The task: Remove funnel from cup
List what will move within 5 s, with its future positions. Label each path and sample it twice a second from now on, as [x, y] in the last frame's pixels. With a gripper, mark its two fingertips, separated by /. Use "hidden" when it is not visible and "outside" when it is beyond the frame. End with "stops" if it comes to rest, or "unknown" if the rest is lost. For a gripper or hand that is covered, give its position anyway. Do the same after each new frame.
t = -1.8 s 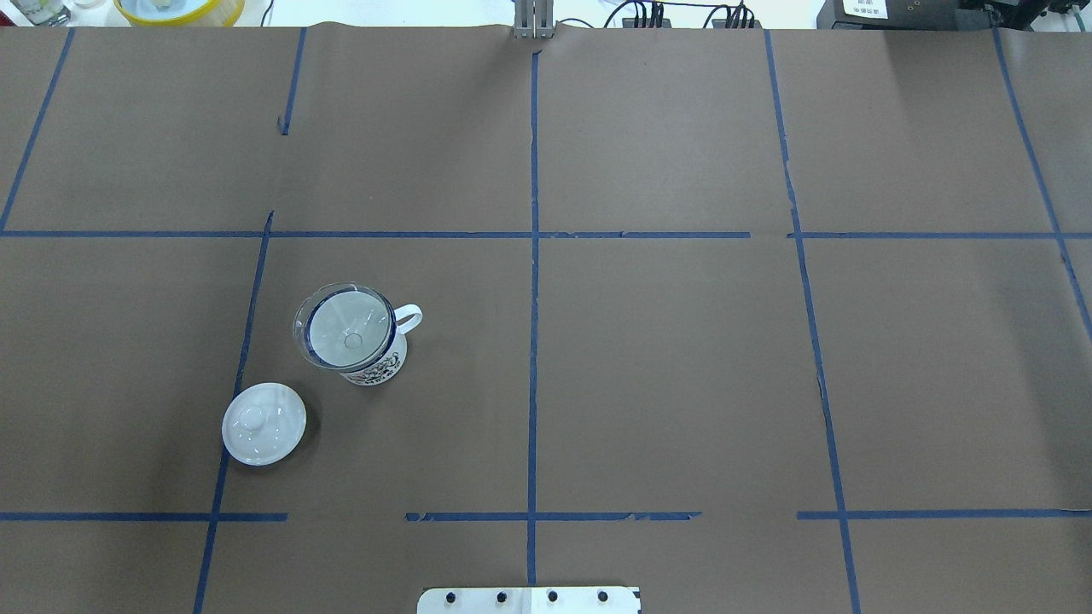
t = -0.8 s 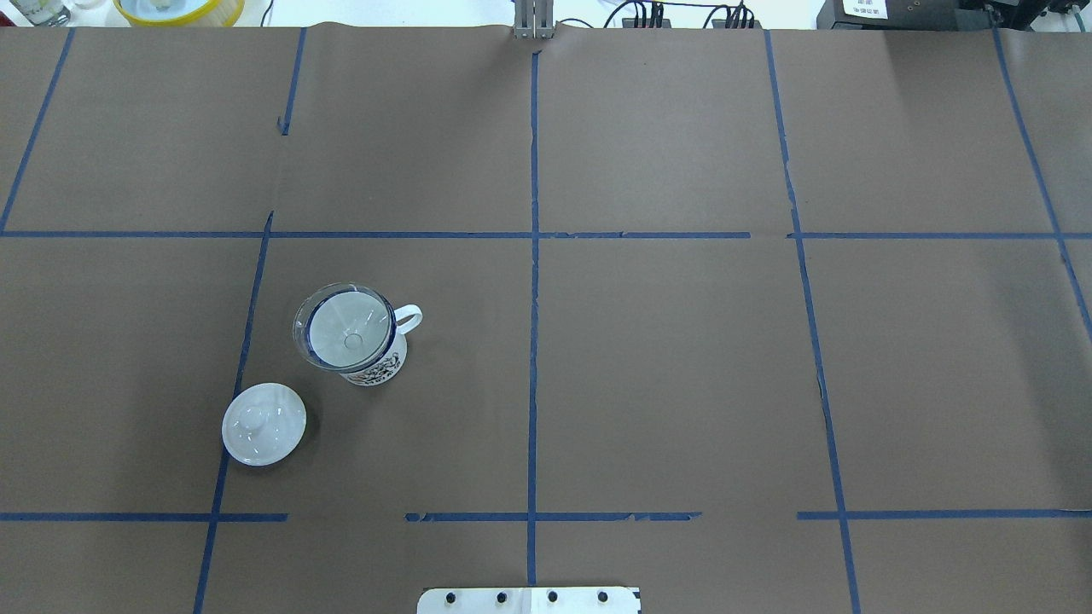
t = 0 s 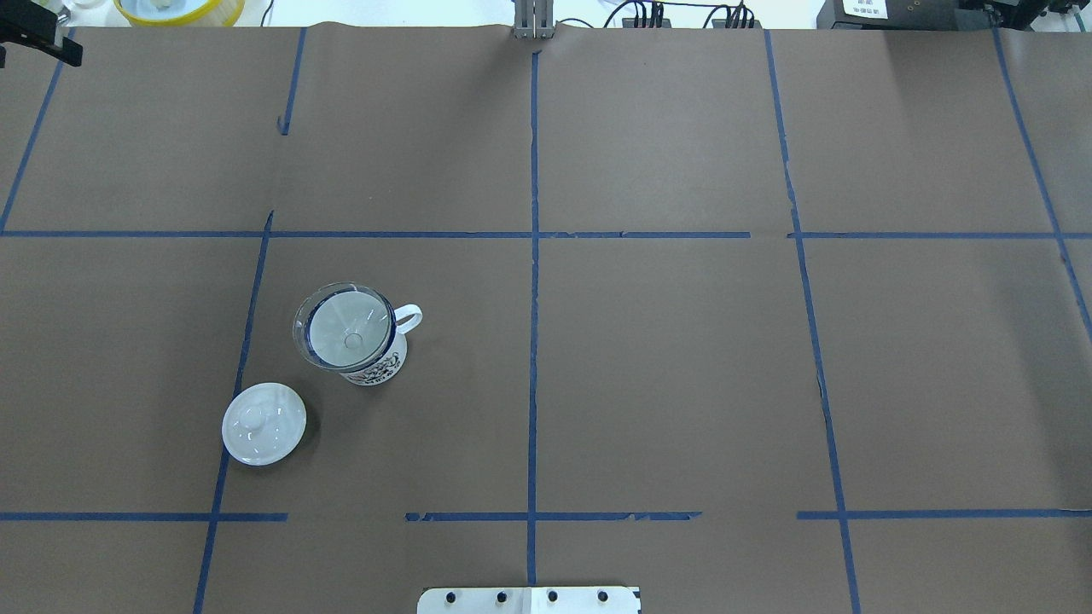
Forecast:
clear glass funnel: [345, 327] [345, 327] [345, 327] [345, 327] [345, 327] [345, 327] [345, 326] [343, 324] [328, 289] [321, 207] [326, 124]
robot's left gripper: [11, 64]/[81, 63] [163, 135]/[223, 133] [285, 212]/[353, 201] [328, 284]/[399, 275] [347, 311]/[403, 306] [362, 316]/[411, 312] [372, 318]/[411, 315] [384, 315]/[387, 315] [374, 284]/[378, 284] [363, 174]/[366, 173] [344, 83]/[346, 81]

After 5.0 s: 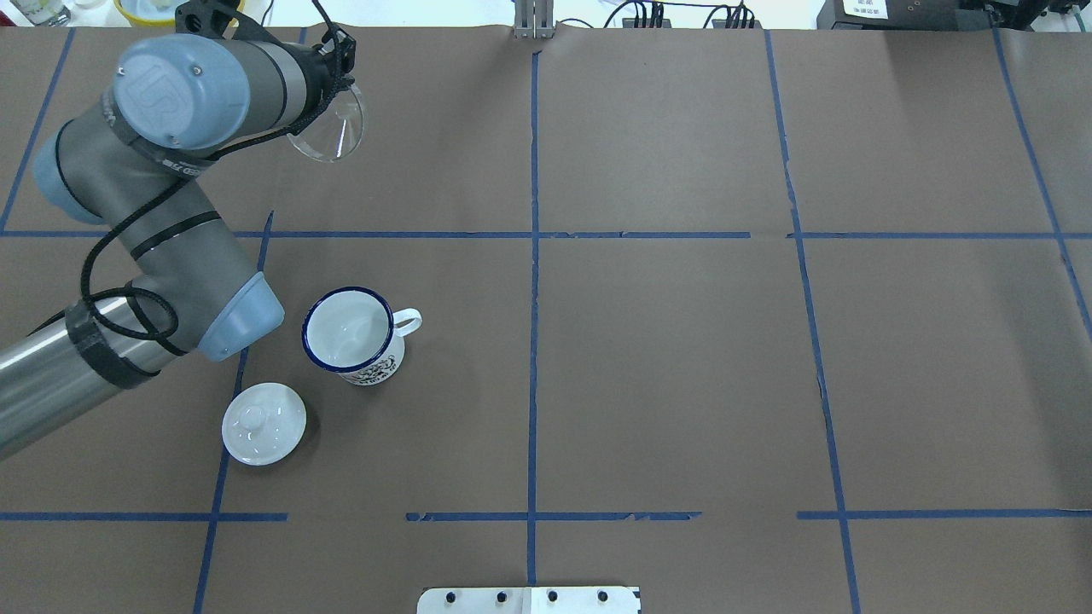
clear glass funnel: [326, 123] [312, 121] [313, 125] [315, 125] [320, 124] [327, 123] [338, 119] [354, 111] [368, 101] [373, 89] [374, 80]
robot's left gripper: [344, 82]/[345, 80] [314, 83]/[315, 81] [313, 93]/[319, 83] [295, 100]/[332, 59] [235, 135]/[293, 106] [158, 283]/[225, 266] [192, 397]/[262, 390] [230, 411]/[300, 406] [235, 411]/[301, 406] [224, 414]/[288, 411] [226, 416]/[283, 414]

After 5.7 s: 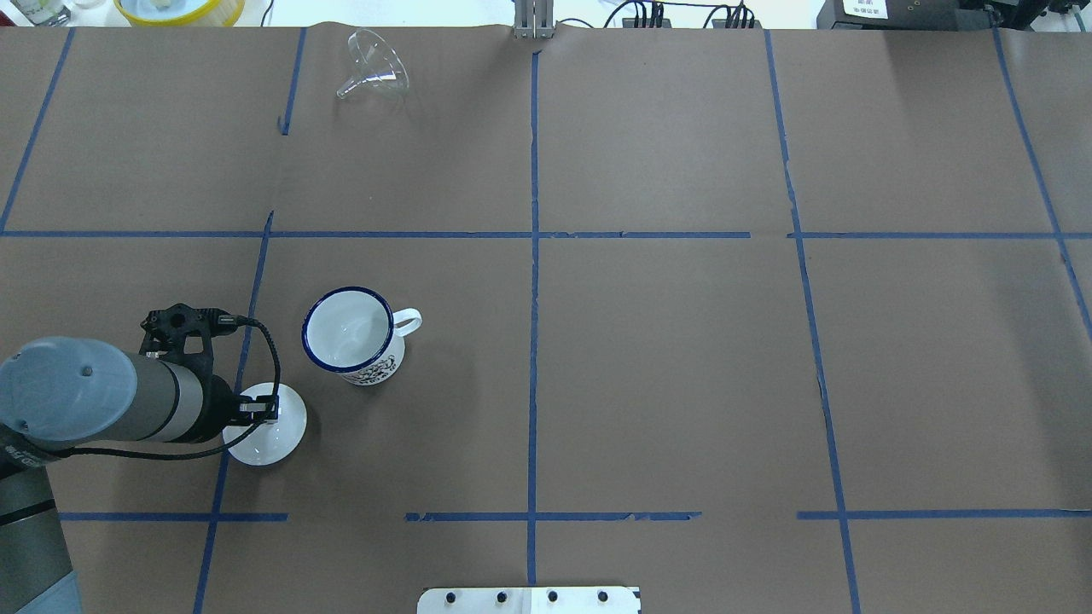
white round lid: [264, 423] [261, 418] [247, 394] [302, 334] [335, 309] [342, 305] [341, 307] [343, 315] [348, 328] stops
robot's left gripper: [240, 417]/[273, 415] [241, 411]/[268, 410] [191, 370]/[222, 369] [268, 313]/[300, 311] [322, 297]/[351, 295] [322, 296]/[350, 294] [319, 297]/[348, 295] [327, 316]/[355, 314] stops

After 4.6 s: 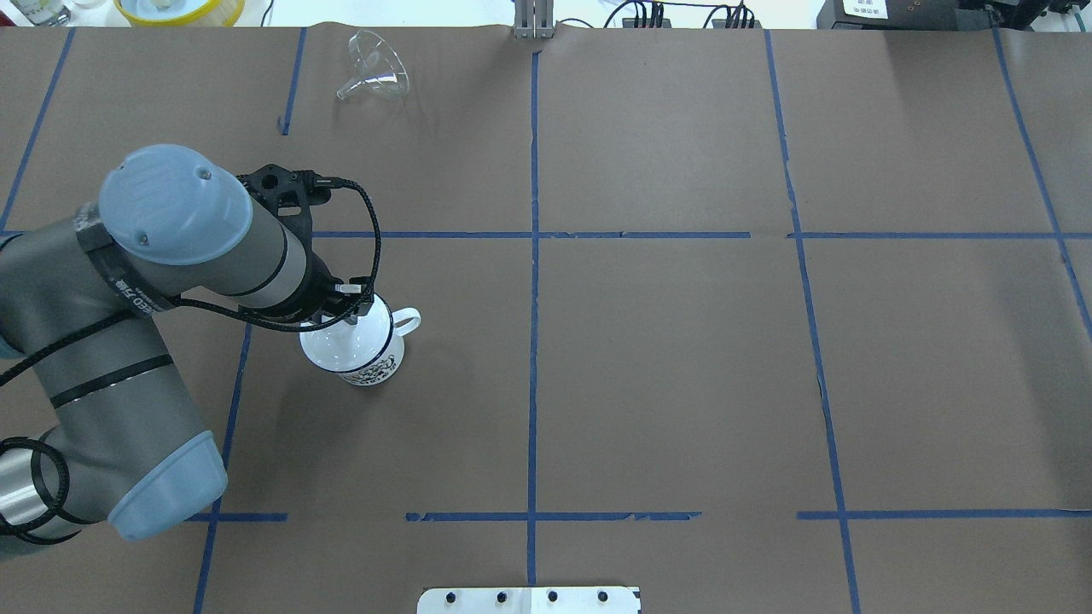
robot's left gripper: [324, 318]/[352, 316] [322, 317]/[350, 315] [323, 319]/[351, 318] [323, 320]/[351, 319] [304, 319]/[365, 316] [246, 260]/[321, 261] [6, 157]/[84, 178] outside outside outside outside

